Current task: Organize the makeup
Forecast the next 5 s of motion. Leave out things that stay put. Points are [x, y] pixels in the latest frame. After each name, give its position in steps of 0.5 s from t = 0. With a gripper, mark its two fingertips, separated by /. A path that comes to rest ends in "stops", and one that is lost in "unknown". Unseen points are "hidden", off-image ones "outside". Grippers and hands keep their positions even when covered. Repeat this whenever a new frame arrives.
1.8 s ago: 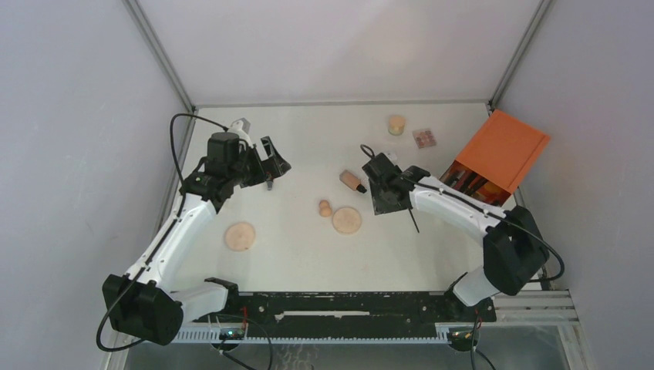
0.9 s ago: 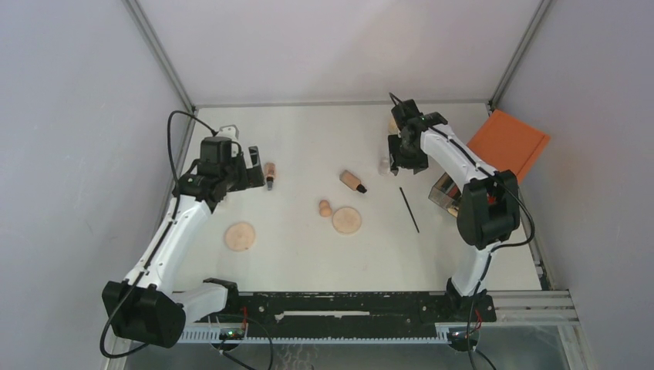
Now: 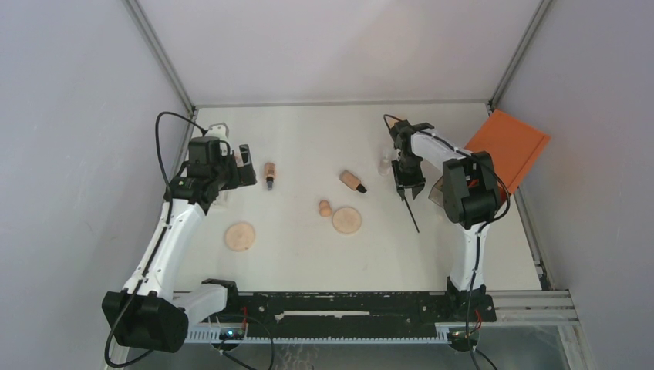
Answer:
thin black makeup brush: [409, 210] [403, 202] [417, 191] [461, 178] [453, 190] [452, 197] [462, 194] [468, 193] [470, 193] hidden hidden
robot's left gripper: [223, 178]/[253, 173] [226, 178]/[255, 173] [234, 177]/[261, 171] [245, 173]/[270, 167] [248, 174]/[273, 168] [246, 172]/[271, 166] [244, 171]/[270, 166] [242, 171]/[268, 167] [242, 171]/[268, 167] [246, 172]/[271, 168] [253, 173]/[277, 167]
robot's right gripper: [404, 199]/[413, 198] [405, 202]/[405, 202] [397, 170]/[397, 170] [471, 164]/[471, 164] [468, 194]/[468, 194] [463, 192]/[463, 192] [476, 193]/[476, 193] [484, 190]/[484, 190] [485, 178]/[486, 186] [416, 186]/[422, 188] [434, 206]/[442, 207]

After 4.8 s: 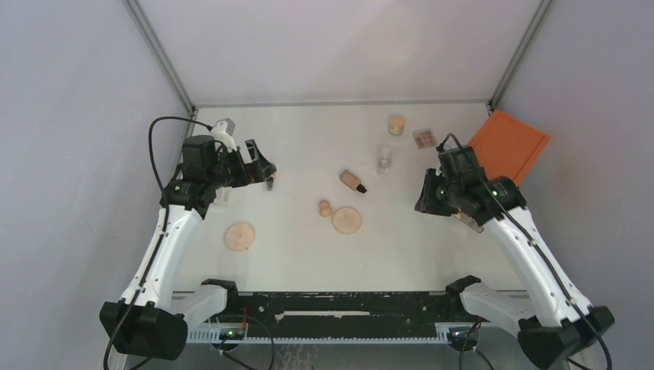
clear drawer of makeup pencils: [467, 195] [479, 182] [490, 170] [494, 171] [498, 173] [499, 174] [499, 174] [494, 172] [487, 170] stops
robot's left gripper: [249, 173]/[274, 168] [255, 172]/[279, 167] [280, 172]/[304, 171] [311, 167]/[336, 171] [333, 175]/[358, 181] [338, 179]/[362, 186] [339, 182]/[364, 189] [338, 177]/[363, 186] [338, 171]/[363, 179] [389, 173]/[410, 178] [437, 189]/[450, 181]
robot's right gripper: [418, 207]/[425, 208] [451, 185]/[459, 187] [467, 170]/[475, 172] [467, 134]/[474, 137] [475, 147]/[480, 150] [508, 169]/[516, 176] [525, 182]/[534, 190] [536, 195]/[542, 207] [505, 191]/[511, 203] [470, 159]/[482, 168] [500, 166]/[510, 177]

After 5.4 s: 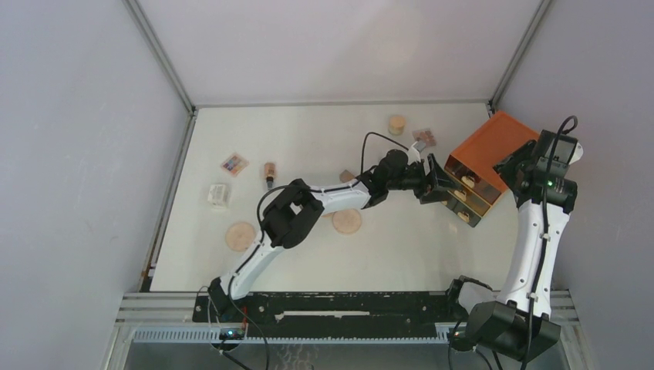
clear drawer with gold handle: [466, 197] [466, 197] [466, 197] [461, 200] [454, 204] [447, 207] [440, 211] stops
robot's left gripper: [450, 199]/[461, 188] [455, 206]/[463, 197] [457, 204]/[465, 195] [460, 198]/[465, 192] [458, 199]/[461, 195] [427, 221]/[431, 219] [411, 228]/[425, 221] [378, 201]/[398, 206] [280, 168]/[311, 171] [206, 187]/[232, 170] [219, 231]/[239, 213]
robot's right gripper: [499, 167]/[508, 178] [495, 170]/[504, 181] [494, 169]/[503, 181] [492, 169]/[502, 180] [492, 170]/[501, 181] [492, 169]/[501, 180] [492, 168]/[502, 180] [481, 162]/[491, 173] [416, 151]/[433, 154] [367, 168]/[387, 166] [377, 160]/[398, 159]

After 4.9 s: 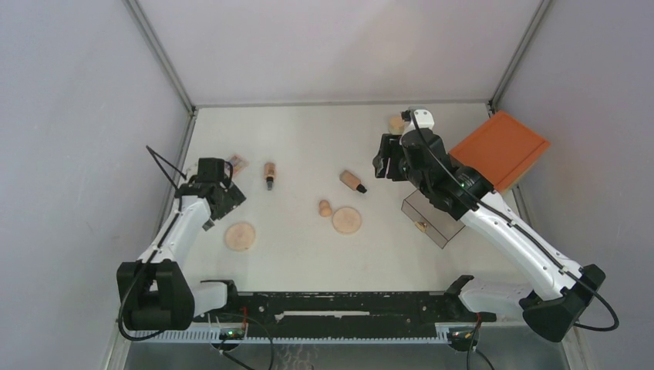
round beige powder puff: [240, 236] [241, 236] [244, 236] [251, 233] [251, 233] [277, 217] [320, 190] [403, 202] [442, 219] [442, 219] hidden
robot's left gripper: [213, 222]/[236, 204] [233, 241]/[247, 226] [244, 233]/[244, 233] [260, 219]/[261, 219] [257, 228]/[269, 223] [259, 226]/[259, 226] [332, 187]/[332, 187] [436, 195]/[436, 195] [429, 181]/[446, 191] [281, 177]/[301, 172] [244, 192]/[266, 182]
robot's right gripper: [376, 160]/[397, 160] [377, 158]/[397, 158] [379, 158]/[399, 159] [380, 159]/[400, 160] [380, 159]/[400, 160] [383, 157]/[402, 159] [438, 140]/[455, 149] [489, 151]/[506, 164] [475, 156]/[495, 169] [351, 181]/[372, 179] [320, 191]/[339, 190]

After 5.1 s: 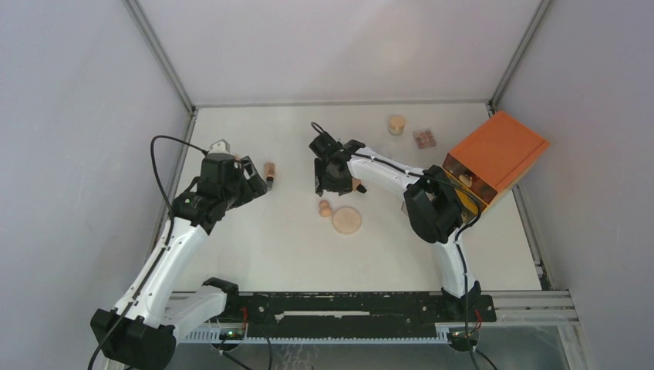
round beige powder puff: [346, 220] [346, 220] [346, 220] [346, 220] [346, 220] [346, 220] [349, 215] [373, 187] [434, 195] [426, 200] [426, 200]
peach makeup sponge: [325, 208] [335, 201] [399, 156] [446, 198] hidden hidden hidden hidden hidden [443, 202] [443, 202]
robot's left gripper: [243, 195]/[265, 184] [243, 195]/[265, 185] [265, 192]/[287, 187] [283, 190]/[306, 190] [267, 185]/[291, 181] [242, 184]/[266, 177] [242, 187]/[266, 180] [243, 186]/[266, 178] [246, 185]/[272, 177] [221, 160]/[245, 152] [229, 151]/[247, 148]
robot's right gripper: [321, 194]/[338, 194] [323, 207]/[323, 207] [391, 154]/[391, 154] [442, 183]/[460, 193] [362, 191]/[382, 188] [341, 216]/[358, 212] [351, 216]/[351, 216] [389, 170]/[389, 170] [460, 195]/[478, 205] [444, 186]/[464, 196] [435, 182]/[455, 191]

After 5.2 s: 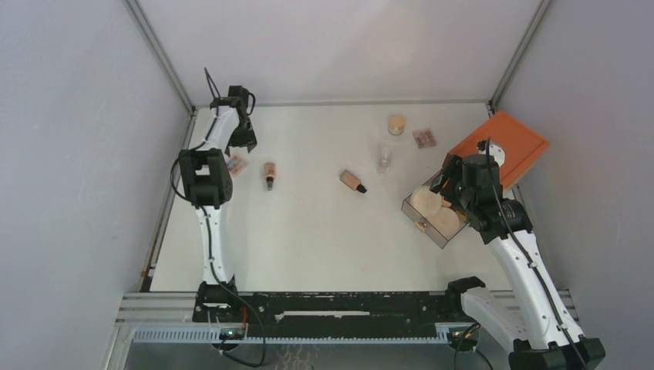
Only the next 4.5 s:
colorful square eyeshadow palette: [235, 164] [235, 164] [234, 164] [228, 167] [238, 162] [261, 158] [329, 145] [338, 158] [356, 157] [373, 158]
robot's left gripper: [230, 156]/[247, 152] [226, 165]/[247, 156] [225, 169]/[244, 156] [227, 174]/[245, 160] [235, 165]/[237, 164] [258, 155]/[260, 154] [336, 148]/[337, 148] [344, 157]/[344, 158] [345, 156]/[344, 158] [332, 150]/[342, 152]
robot's right gripper: [434, 181]/[454, 190] [431, 180]/[450, 189] [430, 180]/[450, 188] [429, 180]/[449, 189] [428, 180]/[447, 189] [426, 180]/[445, 189] [386, 169]/[401, 173] [344, 176]/[352, 173] [340, 168]/[340, 168] [412, 175]/[412, 175]

